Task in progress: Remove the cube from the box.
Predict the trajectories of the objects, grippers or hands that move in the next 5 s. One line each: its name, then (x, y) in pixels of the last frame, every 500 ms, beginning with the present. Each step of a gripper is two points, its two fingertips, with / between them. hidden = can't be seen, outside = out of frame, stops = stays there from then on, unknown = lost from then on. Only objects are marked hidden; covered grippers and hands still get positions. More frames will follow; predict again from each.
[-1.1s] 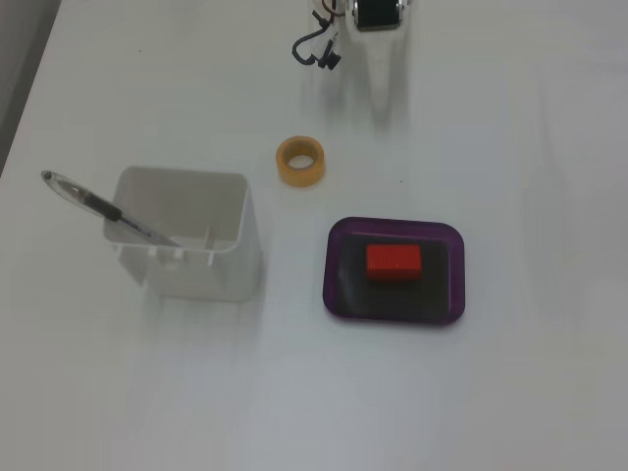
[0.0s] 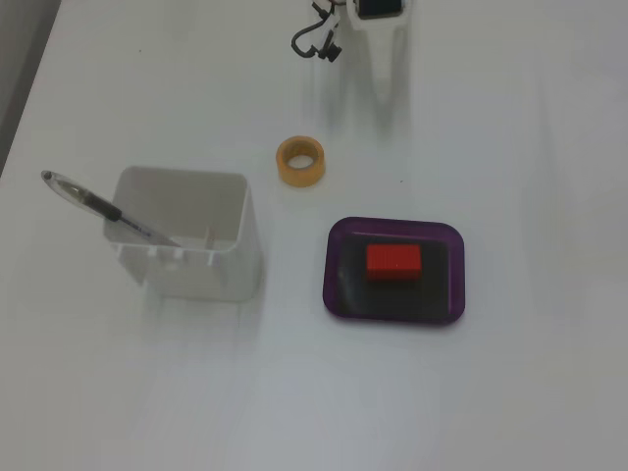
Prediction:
red cube: (394, 262) (394, 262) (394, 262) (394, 258) (394, 252) (394, 232) (399, 153) (388, 117) (380, 128) (379, 138) (379, 141)
gripper: (382, 94)/(382, 94) (386, 70)/(389, 68) (392, 138)/(392, 151) (393, 213)/(393, 235) (394, 253)/(394, 277) (394, 255)/(394, 262) (403, 182)/(403, 188) (390, 132)/(390, 138) (382, 136)/(382, 141) (381, 145)/(381, 150) (380, 143)/(380, 156)

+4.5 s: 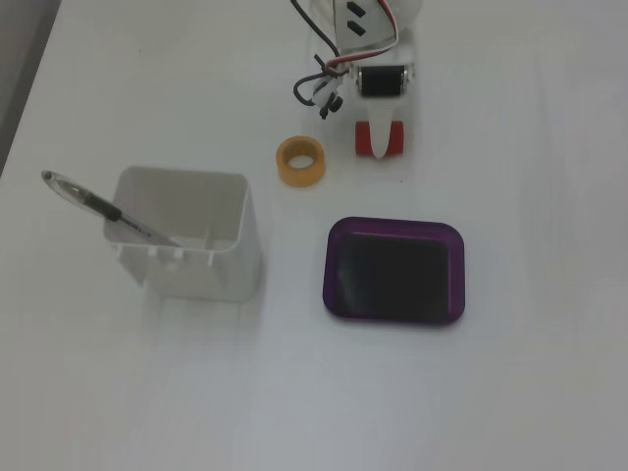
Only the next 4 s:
gripper: (381, 145)/(381, 150) (380, 143)/(380, 156) (391, 101)/(391, 112) (383, 66)/(382, 72) (380, 89)/(379, 93) (376, 100)/(376, 101) stops

